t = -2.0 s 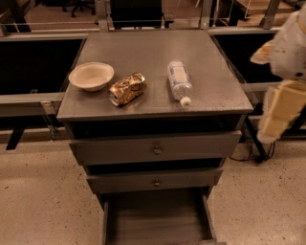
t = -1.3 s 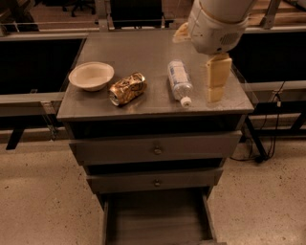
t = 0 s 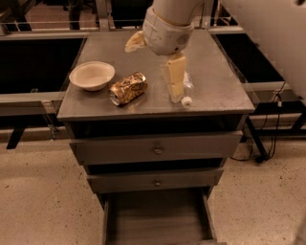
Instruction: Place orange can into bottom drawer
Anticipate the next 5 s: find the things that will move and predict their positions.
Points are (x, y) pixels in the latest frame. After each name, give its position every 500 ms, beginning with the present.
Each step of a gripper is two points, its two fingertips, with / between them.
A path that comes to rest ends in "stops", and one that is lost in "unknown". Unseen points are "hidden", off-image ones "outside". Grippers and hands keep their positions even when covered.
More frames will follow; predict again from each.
orange can: (127, 89) (127, 89) (127, 89) (127, 89) (132, 92) (136, 95) (149, 90) (168, 85) (188, 79) (220, 96) (229, 106)
robot gripper: (175, 100)/(126, 50) (152, 97)/(101, 55) (146, 104)/(98, 68) (149, 112)/(105, 82) (146, 114)/(113, 89) (139, 112)/(119, 92) (147, 106)/(131, 85) (163, 100)/(151, 76) (179, 93)/(170, 66) (208, 109)/(201, 83) (216, 117)/(212, 92)

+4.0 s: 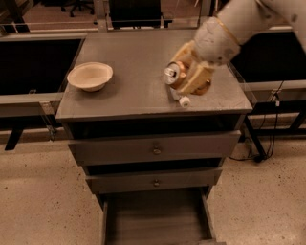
orange can: (188, 79) (220, 96) (229, 106) (225, 121) (218, 153) (216, 166) (214, 179) (212, 192) (209, 204) (207, 211) (203, 210)
robot gripper: (179, 93)/(170, 66) (208, 109)/(201, 83) (216, 117)/(212, 92) (213, 130)/(212, 107) (209, 157)/(212, 139) (207, 170)/(211, 152) (205, 183)/(209, 165) (203, 196)/(208, 178) (202, 208)/(206, 190) (199, 215)/(203, 198) (195, 214)/(200, 197)

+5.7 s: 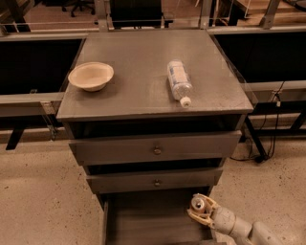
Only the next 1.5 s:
orange can: (197, 207) (193, 208) (190, 211) (187, 213)
robot gripper: (188, 212)/(195, 196) (184, 212)/(190, 197) (181, 216)/(187, 201) (179, 219)/(185, 205)

